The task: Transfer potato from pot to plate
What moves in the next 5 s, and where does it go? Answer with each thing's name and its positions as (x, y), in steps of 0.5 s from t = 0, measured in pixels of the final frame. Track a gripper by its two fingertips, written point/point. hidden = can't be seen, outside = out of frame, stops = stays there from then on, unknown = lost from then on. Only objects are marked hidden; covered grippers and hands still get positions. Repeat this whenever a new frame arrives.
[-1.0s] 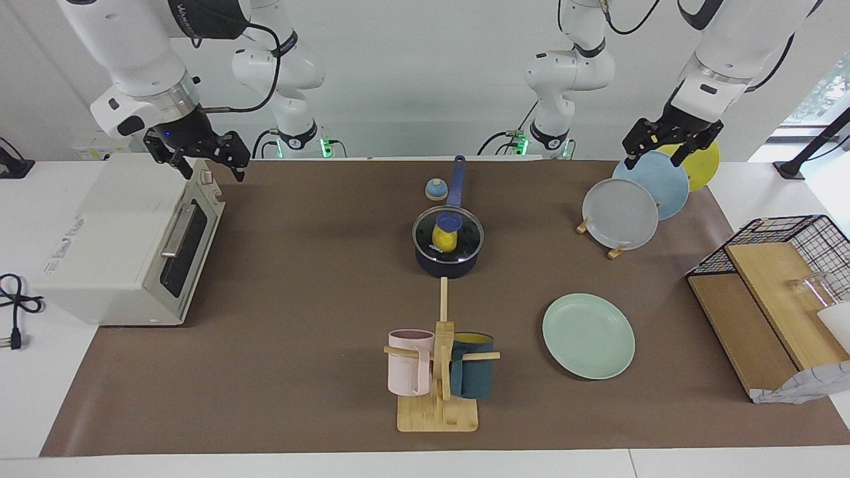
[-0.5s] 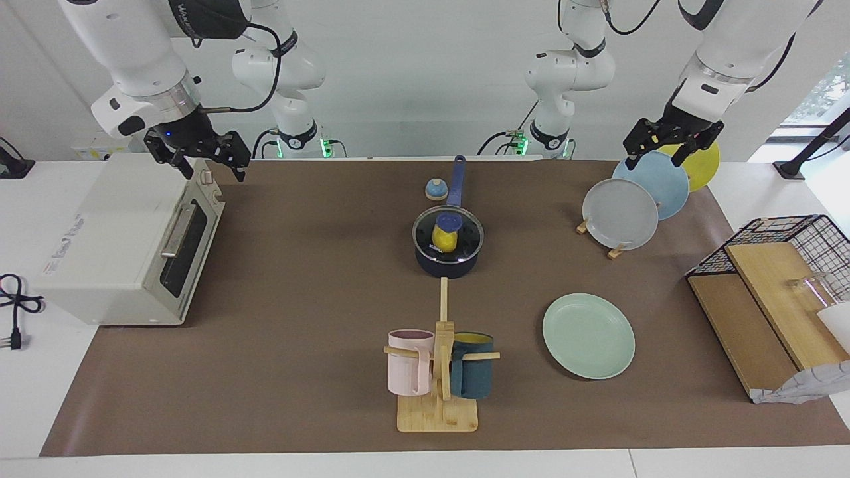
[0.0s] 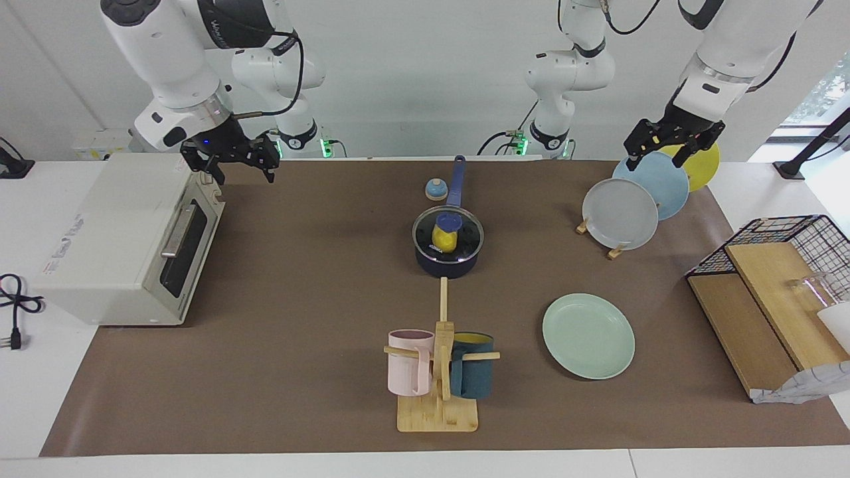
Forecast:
glass lid with blue knob: (448, 234) (448, 234) (448, 234) (448, 234) (448, 234) (443, 233) (429, 230) (354, 259) (285, 284) (277, 283) (276, 283)
robot's left gripper: (634, 167)/(676, 164) (633, 181)/(673, 175) (632, 180)/(671, 174) (631, 181)/(671, 174) (622, 181)/(663, 175) (617, 180)/(657, 175) (617, 180)/(658, 174) (552, 182)/(593, 180) (449, 214)/(487, 212) (431, 237)/(466, 235) (429, 239)/(463, 237)
robot's right gripper: (225, 182)/(271, 180) (372, 191)/(415, 186) (426, 209)/(463, 203) (430, 218)/(466, 211) (431, 230)/(467, 223) (438, 231)/(464, 226) (433, 222)/(459, 218) (327, 262)/(356, 255) (271, 280)/(298, 273) (263, 282)/(289, 276) (248, 273)/(288, 264)

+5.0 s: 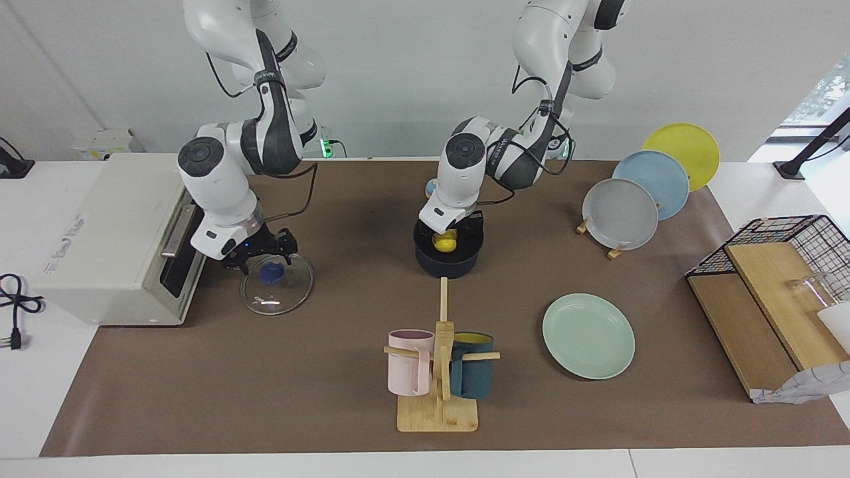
yellow potato: (445, 236) (445, 236) (449, 239) (456, 227) (553, 246) (582, 303) (591, 327) stops
robot's left gripper: (430, 239)/(463, 237) (429, 241)/(463, 239) (436, 244)/(457, 243) (442, 233)/(464, 231) (541, 250)/(565, 246) (588, 326)/(611, 322) (584, 336)/(606, 333) (584, 337)/(621, 333) (642, 263)/(684, 257) (640, 170)/(683, 165) (620, 178)/(662, 175)
robot's right gripper: (250, 276)/(289, 266) (202, 224)/(251, 216) (192, 181)/(241, 175) (186, 182)/(235, 177) stops

